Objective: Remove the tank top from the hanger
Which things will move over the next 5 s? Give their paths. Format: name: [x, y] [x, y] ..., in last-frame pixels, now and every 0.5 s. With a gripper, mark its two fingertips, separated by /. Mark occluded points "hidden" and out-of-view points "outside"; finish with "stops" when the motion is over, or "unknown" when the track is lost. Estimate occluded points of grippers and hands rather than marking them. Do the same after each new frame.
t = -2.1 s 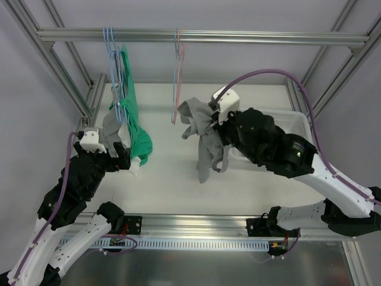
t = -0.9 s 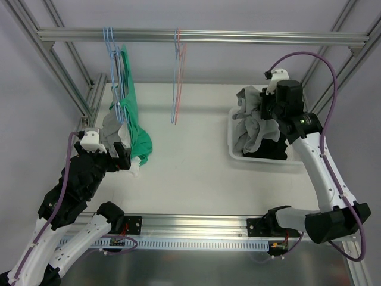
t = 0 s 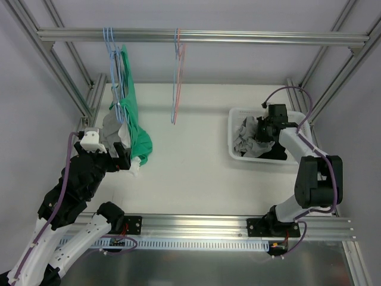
green tank top: [133, 117] [133, 117] [133, 117] [133, 117] [133, 117] [133, 117] [134, 116] [137, 115] [138, 114] [141, 117] [145, 130]
light blue wire hanger: [121, 77] [121, 77] [121, 77] [121, 77] [121, 77] [122, 77] [125, 77] [131, 76] [132, 75] [135, 88] [141, 120]
robot's left gripper: [105, 147]/[130, 148] [101, 149]/[126, 149] [96, 127]/[121, 127] [113, 75]/[141, 76] [113, 69]/[139, 70] [116, 71]/[138, 71] [123, 74]/[133, 74] [132, 74]/[132, 74] [133, 71]/[133, 71] [136, 83]/[136, 83] [136, 121]/[136, 121]
robot's right gripper: [256, 138]/[256, 138] [250, 135]/[262, 137] [256, 124]/[273, 126] [253, 134]/[270, 133] [250, 141]/[267, 138] [249, 144]/[266, 141] [249, 144]/[266, 141] [249, 145]/[265, 141] [248, 144]/[263, 140] [243, 145]/[257, 139] [233, 149]/[242, 138]

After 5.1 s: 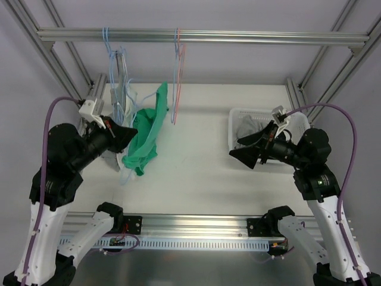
green tank top: [146, 132] [153, 152] [155, 162] [156, 161] [156, 160] [161, 160] [168, 164] [175, 180] [176, 184] stops
light blue wire hanger: [142, 126] [152, 163] [155, 176] [157, 176] [159, 174] [164, 152] [176, 114] [217, 72] [143, 64] [129, 89] [136, 94]
robot's left gripper: [136, 129]/[137, 129] [148, 169]/[148, 169] [153, 184]/[153, 184] [152, 183]/[152, 184] [153, 183]/[153, 183] [153, 176]/[153, 176] [159, 133]/[159, 133] [209, 105]/[209, 105] [145, 92]/[145, 92] [135, 112]/[135, 112] [145, 110]/[145, 110]
robot's right gripper: [230, 151]/[238, 140] [199, 160]/[208, 148] [185, 159]/[197, 149] [189, 150]/[191, 149] [197, 141]/[197, 141] [210, 133]/[210, 133] [216, 145]/[216, 145] [222, 163]/[222, 163] [205, 176]/[205, 176] [179, 171]/[179, 171] [173, 172]/[184, 165]

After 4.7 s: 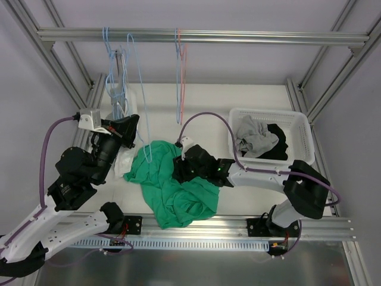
light blue wire hanger: [132, 95] [139, 92] [148, 113] [153, 107] [161, 89] [167, 76] [170, 74] [170, 72] [169, 74] stops
robot's left gripper: [136, 114]/[136, 114] [150, 114]/[150, 114] [154, 131]/[155, 131] [159, 120]/[159, 120] [167, 87]/[167, 87] [169, 77]/[169, 77] [173, 77]/[173, 77] [173, 75]/[173, 75] [170, 77]/[171, 77] [163, 82]/[176, 82] [137, 87]/[159, 91]
robot's right gripper: [173, 175]/[179, 171] [177, 168]/[189, 161] [180, 171]/[192, 163] [182, 171]/[195, 162] [184, 170]/[197, 162] [187, 171]/[199, 162] [187, 171]/[199, 162] [187, 172]/[199, 163] [186, 173]/[198, 164] [185, 173]/[197, 165] [179, 183]/[192, 168]

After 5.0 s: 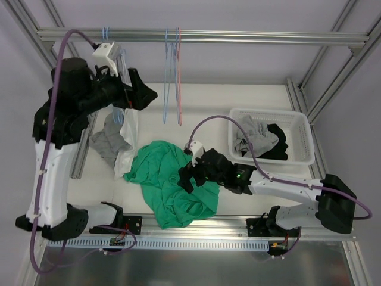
green tank top: [174, 184] [174, 184] [175, 185] [186, 179] [200, 164] [223, 136] [259, 108] [273, 120] [265, 129] [266, 135] [267, 136]
robot's left gripper: [135, 89]/[157, 93] [104, 139]/[128, 142] [101, 146]/[125, 146] [94, 150]/[119, 148] [90, 151]/[115, 148] [90, 151]/[115, 148] [90, 151]/[115, 148] [91, 151]/[115, 148] [91, 151]/[115, 148] [87, 152]/[112, 149] [83, 154]/[108, 149]
robot's right gripper: [178, 183]/[191, 169] [162, 184]/[173, 167] [169, 177]/[173, 173] [181, 172]/[181, 172] [196, 142]/[196, 142] [237, 88]/[237, 88] [279, 67]/[280, 67] [289, 79]/[290, 79] [283, 107]/[283, 107] [284, 133]/[284, 133] [287, 147]/[287, 148]

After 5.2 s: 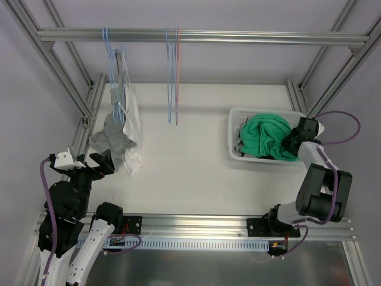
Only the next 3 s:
robot's left gripper: [83, 154]/[108, 149] [83, 154]/[108, 149] [98, 149]/[122, 144] [95, 153]/[119, 148] [98, 155]/[121, 151] stops
robot's right gripper: [285, 144]/[290, 148] [290, 132]/[301, 141] [271, 114]/[294, 120] [274, 148]/[300, 148] [276, 158]/[303, 158] [279, 159]/[305, 160] [279, 159]/[306, 160]

